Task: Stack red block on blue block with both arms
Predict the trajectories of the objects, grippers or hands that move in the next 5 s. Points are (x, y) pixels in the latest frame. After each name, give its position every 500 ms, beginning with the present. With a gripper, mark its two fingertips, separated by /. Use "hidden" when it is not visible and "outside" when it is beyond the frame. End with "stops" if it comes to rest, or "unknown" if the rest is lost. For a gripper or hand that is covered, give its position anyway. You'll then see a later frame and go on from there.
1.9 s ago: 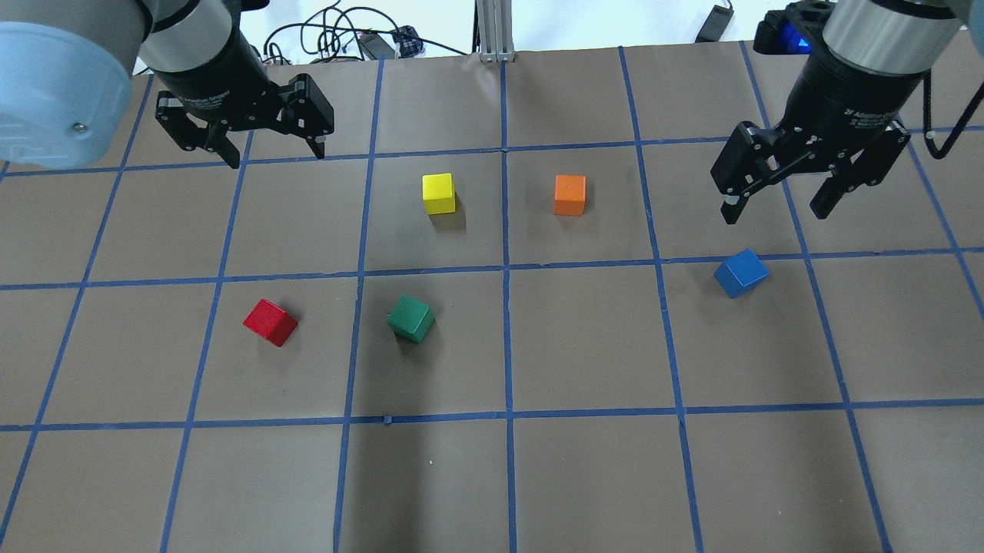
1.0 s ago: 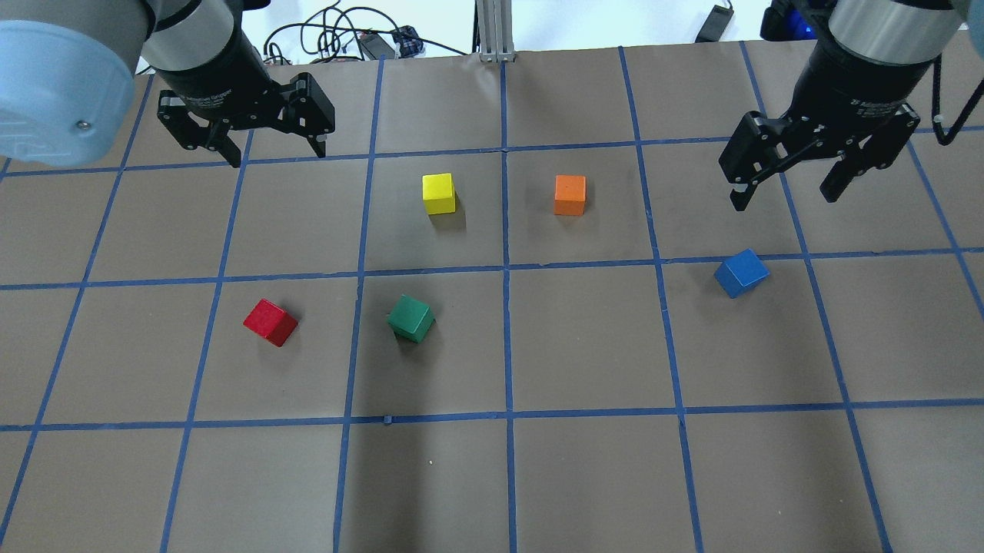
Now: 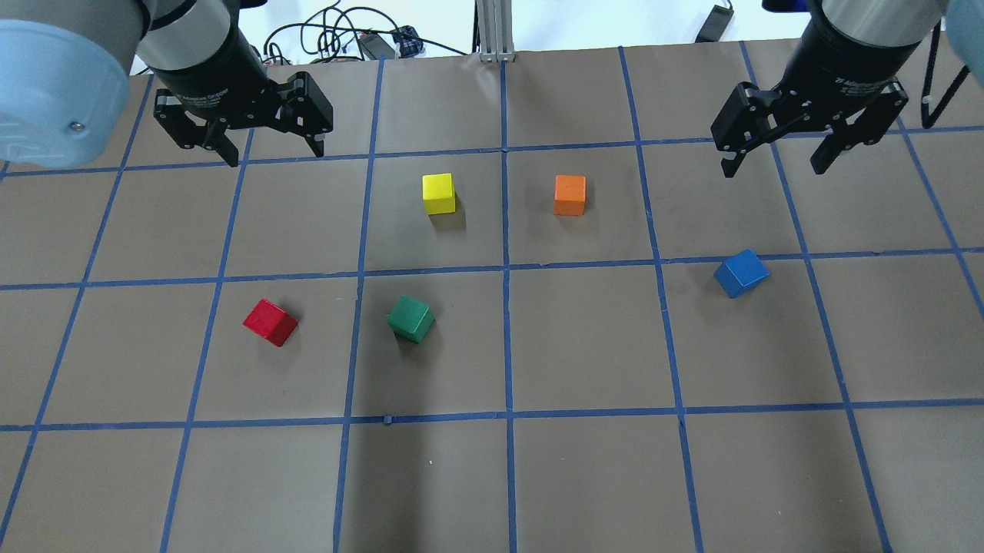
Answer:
robot's left gripper: (240, 159)/(318, 150) (237, 158)/(316, 148) (236, 157)/(315, 147) (232, 151)/(312, 141) (232, 152)/(311, 142) (211, 174)/(290, 168) (200, 215)/(270, 212) (215, 248)/(281, 251) (220, 291)/(280, 297) (218, 293)/(275, 302) (226, 302)/(278, 318)
robot's right gripper: (729, 171)/(812, 168) (725, 157)/(807, 156) (726, 137)/(807, 135) (731, 132)/(811, 129) (730, 143)/(811, 138) (739, 150)/(824, 145) (728, 172)/(807, 170) (731, 168)/(812, 167) (734, 169)/(816, 169) (742, 166)/(830, 170) (744, 189)/(834, 193)

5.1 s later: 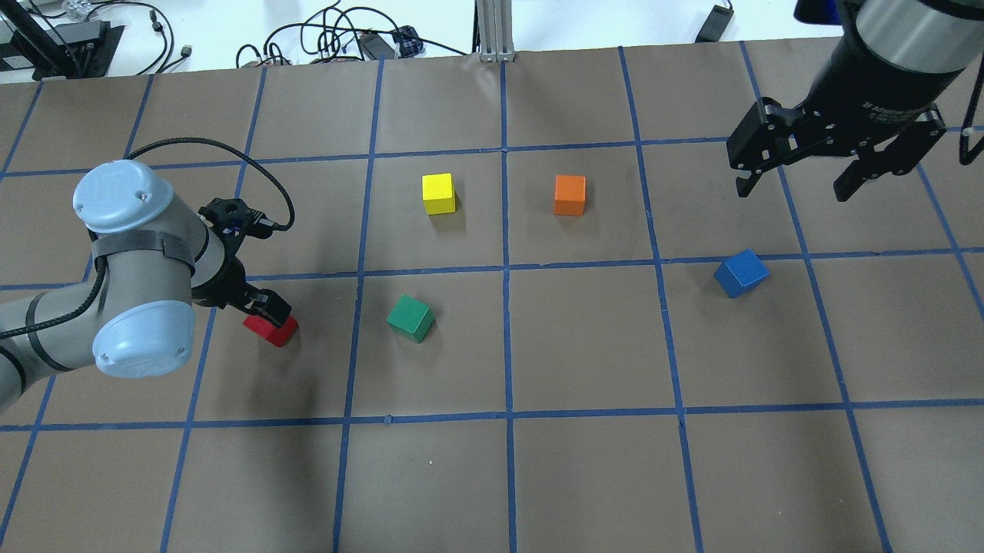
red block: (271, 323) (271, 323) (272, 323) (270, 318) (271, 295) (281, 256) (353, 236) (424, 216) (485, 201) (497, 210) (507, 223)
robot's left gripper: (227, 303)/(279, 320) (229, 315)/(279, 334) (232, 318)/(280, 336) (246, 319)/(285, 334) (249, 312)/(277, 323) (262, 254)/(294, 260) (324, 161)/(361, 161) (417, 178)/(453, 175) (469, 203)/(503, 201) (483, 215)/(515, 214) (491, 226)/(522, 226)
robot's right gripper: (743, 189)/(834, 193) (742, 193)/(831, 197) (741, 194)/(831, 198) (742, 197)/(832, 201) (746, 197)/(836, 200) (759, 197)/(851, 197) (767, 198)/(860, 197) (768, 199)/(861, 199) (761, 210)/(851, 210) (772, 218)/(861, 221) (783, 220)/(871, 226)

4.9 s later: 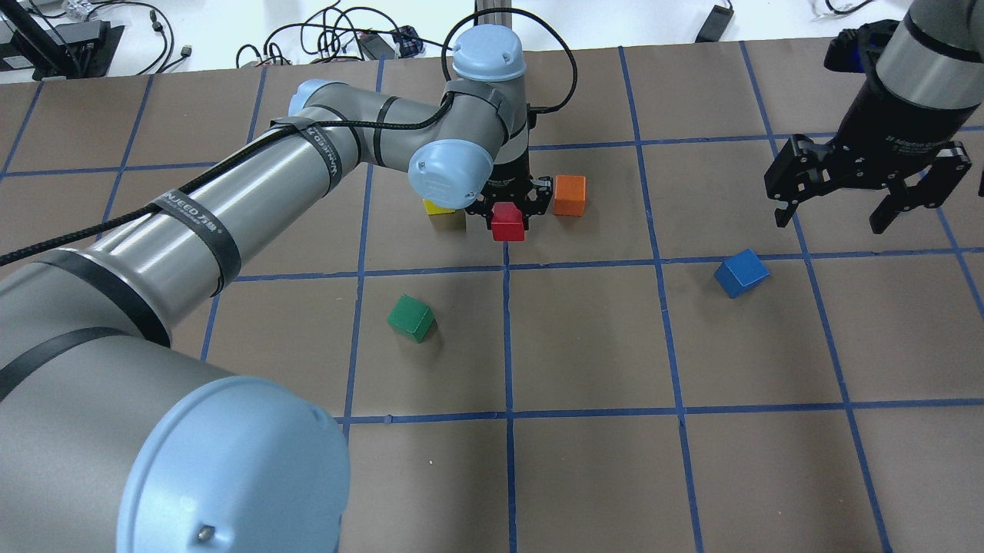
red block: (507, 221) (507, 233) (508, 240) stops
robot's left gripper: (491, 224)/(522, 224) (490, 233)/(522, 234) (484, 223)/(527, 225) (443, 198)/(501, 198) (355, 195)/(418, 196) (284, 202)/(354, 200) (263, 194)/(337, 192) (262, 197)/(336, 195) (253, 191)/(327, 188) stops
robot's right gripper: (782, 221)/(871, 227) (783, 218)/(872, 224) (783, 208)/(871, 214) (778, 186)/(864, 192) (722, 161)/(799, 161) (632, 154)/(700, 145) (560, 176)/(619, 162) (516, 201)/(568, 185) (493, 222)/(543, 207) (485, 236)/(536, 220) (487, 245)/(537, 229)

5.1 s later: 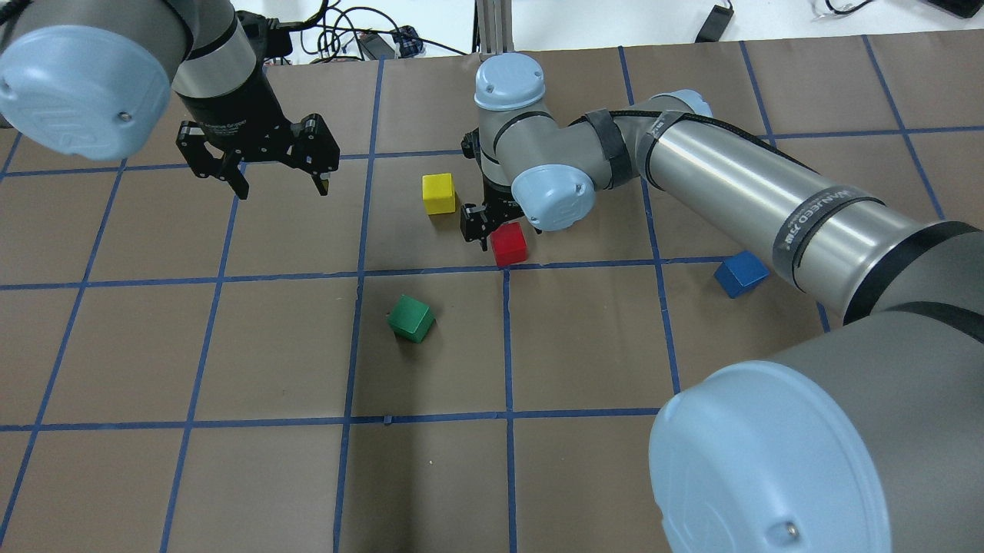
red block: (509, 244) (510, 243) (533, 223) (646, 193) (729, 206) (778, 218) (770, 232) (763, 239) (758, 244) (755, 251) (753, 255)
robot's right gripper: (487, 245)/(537, 230) (492, 247)/(522, 238) (518, 226)/(548, 217) (628, 190)/(665, 187) (727, 191)/(764, 188) (769, 222)/(803, 215) (758, 235)/(790, 227) (749, 238)/(779, 229) (746, 244)/(776, 234) (744, 253)/(773, 243) (741, 256)/(776, 244)

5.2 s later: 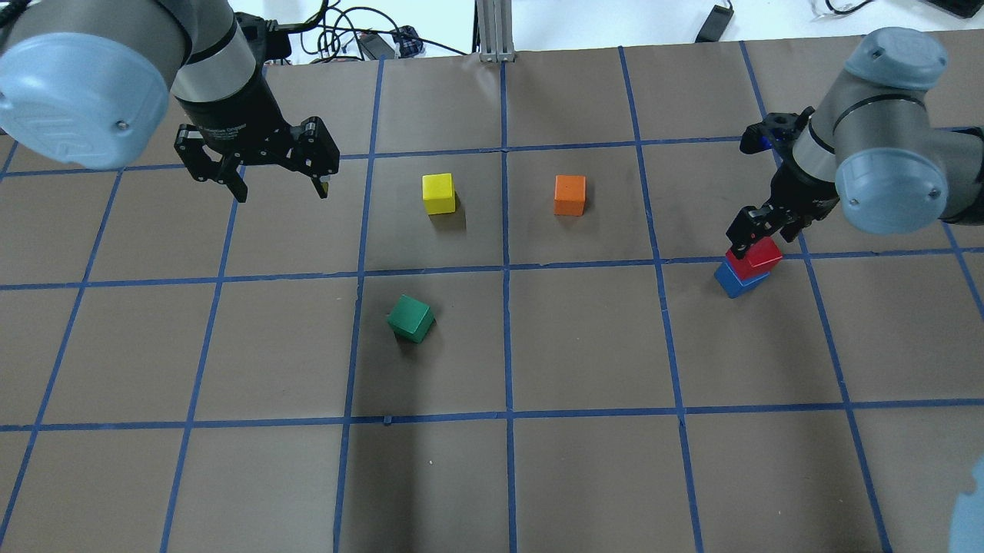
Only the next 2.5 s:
robot's right gripper: (740, 252)/(782, 238) (766, 217)/(826, 202) (784, 186)/(866, 189) (705, 194)/(789, 201) (695, 187)/(779, 199) (698, 186)/(782, 200)

